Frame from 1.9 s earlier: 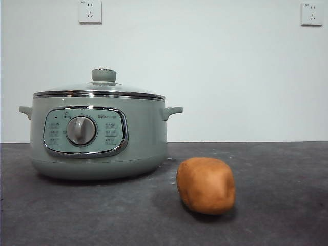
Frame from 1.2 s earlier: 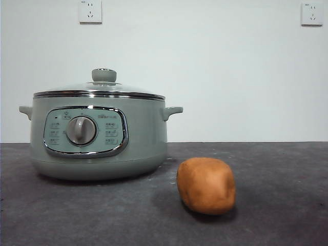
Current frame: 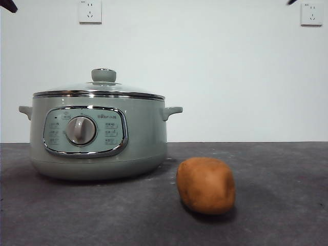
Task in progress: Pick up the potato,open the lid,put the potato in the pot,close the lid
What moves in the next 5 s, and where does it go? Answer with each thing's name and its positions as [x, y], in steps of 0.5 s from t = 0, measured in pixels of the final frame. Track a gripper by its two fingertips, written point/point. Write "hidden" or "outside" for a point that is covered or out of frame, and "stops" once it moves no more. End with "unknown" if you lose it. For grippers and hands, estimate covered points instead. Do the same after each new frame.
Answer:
orange-brown potato: [206, 186] [206, 186] [205, 186] [207, 186] [241, 94] [262, 41] [259, 32] [212, 31] [136, 60] [113, 94] hidden
glass pot lid with knob: [99, 89] [99, 89] [99, 89] [99, 89] [99, 89] [99, 89] [99, 88] [83, 74] [39, 55] [5, 57] [3, 57]
left gripper: [0, 45]/[16, 11] [0, 50]/[18, 16] [0, 58]/[18, 24] [2, 59]/[36, 25] [60, 60]/[99, 43] [90, 73]/[126, 66] [92, 79]/[120, 76] [77, 62]/[99, 61] [31, 39]/[53, 39] [0, 41]/[19, 42] [0, 41]/[15, 42]
right gripper: [288, 4]/[327, 51] [215, 85]/[277, 122] [163, 179]/[232, 183] [185, 193]/[234, 187] [221, 96]/[273, 94] [242, 41]/[295, 41] [239, 32]/[290, 33] [193, 30]/[237, 35] [120, 59]/[152, 65] [93, 105]/[129, 107] [87, 96]/[134, 104]

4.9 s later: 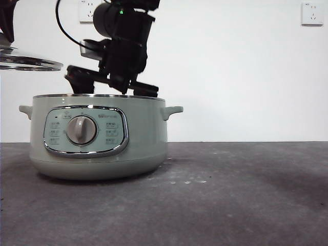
glass pot lid with knob: [1, 57] [32, 57] [74, 63] [92, 86] [98, 89] stops
left gripper: [0, 41]/[13, 43] [26, 40]/[47, 41] [66, 47]/[91, 47] [87, 73]/[110, 72] [93, 78]/[115, 78] [70, 40]/[102, 31] outside outside outside outside outside

